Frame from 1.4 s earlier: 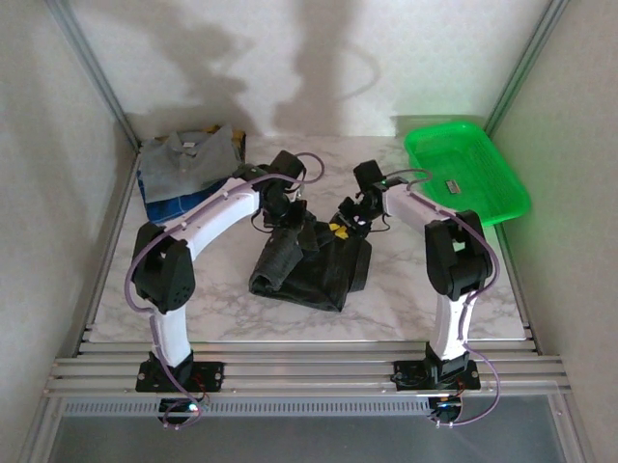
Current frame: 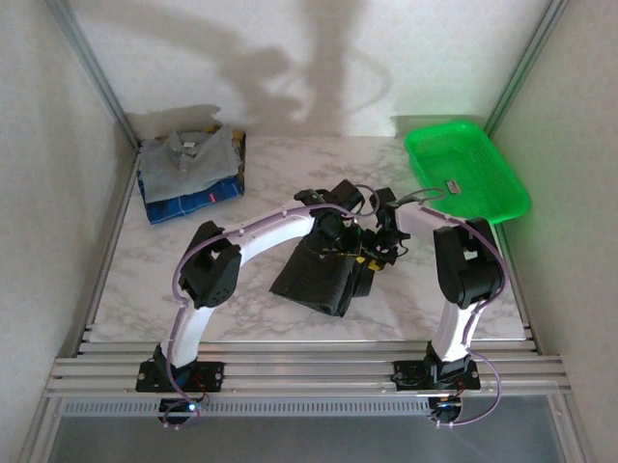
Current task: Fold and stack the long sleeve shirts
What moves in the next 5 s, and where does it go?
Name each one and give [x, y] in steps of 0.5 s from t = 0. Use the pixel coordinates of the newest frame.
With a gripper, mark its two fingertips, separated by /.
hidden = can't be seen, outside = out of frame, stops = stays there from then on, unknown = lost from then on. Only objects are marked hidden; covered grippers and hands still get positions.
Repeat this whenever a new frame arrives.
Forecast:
dark striped button-up shirt: [325, 268] [328, 268] [330, 268] [333, 270] [331, 271] [329, 270] [328, 265] [330, 259] [318, 262] [306, 265] [298, 267]
robot's left gripper: [353, 253]/[357, 253] [348, 243]/[377, 239] [321, 202]/[347, 193] [321, 220]/[344, 218] [298, 230]/[324, 230] [297, 205]/[329, 199] [250, 176]/[283, 162] [169, 189]/[201, 168] [191, 184]/[219, 164] [169, 215]/[195, 189] [181, 254]/[199, 227]
robot's right gripper: [362, 262]/[370, 266] [388, 246]/[405, 260] [364, 258]/[382, 269] [371, 265]/[389, 274] [370, 264]/[387, 274] [370, 265]/[386, 273] [360, 264]/[363, 265] [380, 238]/[380, 238] [362, 214]/[362, 214] [271, 258]/[275, 256] [269, 237]/[286, 239]

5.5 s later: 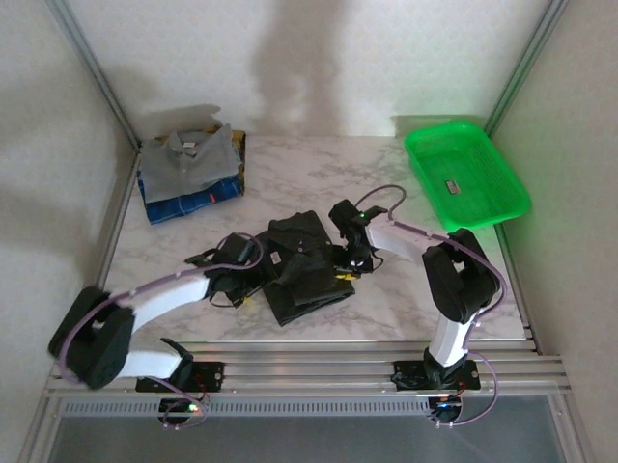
dark striped button-up shirt: [298, 267] [292, 252] [292, 246] [292, 246] [292, 246] [292, 246] [293, 241] [275, 221] [257, 200] [238, 169] [219, 136]
robot's left gripper: [250, 294]/[270, 279] [279, 220]/[298, 212] [224, 166]/[248, 148] [213, 220]/[241, 205] [232, 247]/[263, 238] [243, 245]/[268, 241] [262, 239]/[267, 239] [258, 221]/[260, 221] [247, 182]/[249, 182] [242, 143]/[244, 143] [216, 113]/[218, 113]
robot's right gripper: [340, 276]/[344, 277] [285, 289]/[287, 290] [235, 251]/[246, 261] [314, 212]/[336, 218] [328, 237]/[352, 238] [331, 245]/[355, 246] [331, 250]/[354, 251] [332, 242]/[357, 243] [331, 221]/[362, 220] stops

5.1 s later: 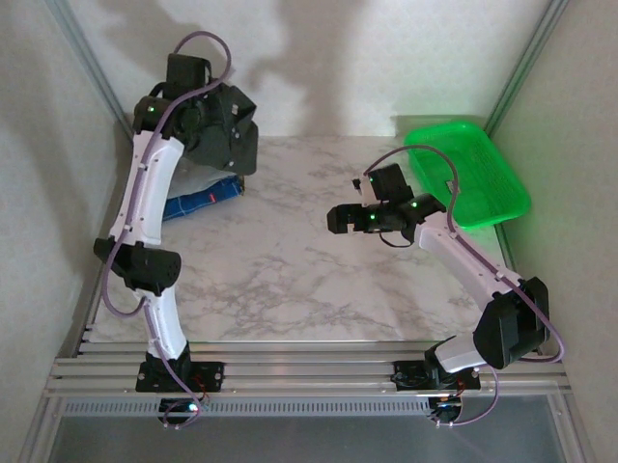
dark striped button-up shirt: [215, 129] [202, 129] [193, 146] [186, 160] [183, 163] stops
robot's left gripper: [207, 109]/[210, 109] [190, 107]/[193, 107] [160, 127]/[162, 127] [154, 156]/[156, 155] [116, 153]/[145, 135] [99, 72]/[139, 51] [140, 221]/[178, 209] [149, 242]/[184, 231] [157, 236]/[191, 227] [166, 230]/[199, 225] [168, 222]/[201, 217]
robot's right gripper: [332, 223]/[363, 222] [332, 224]/[362, 223] [331, 224]/[362, 223] [332, 226]/[364, 227] [346, 218]/[380, 218] [380, 210]/[419, 210] [408, 237]/[447, 240] [414, 247]/[451, 253] [416, 244]/[451, 250] [405, 228]/[438, 230] [406, 231]/[437, 234]

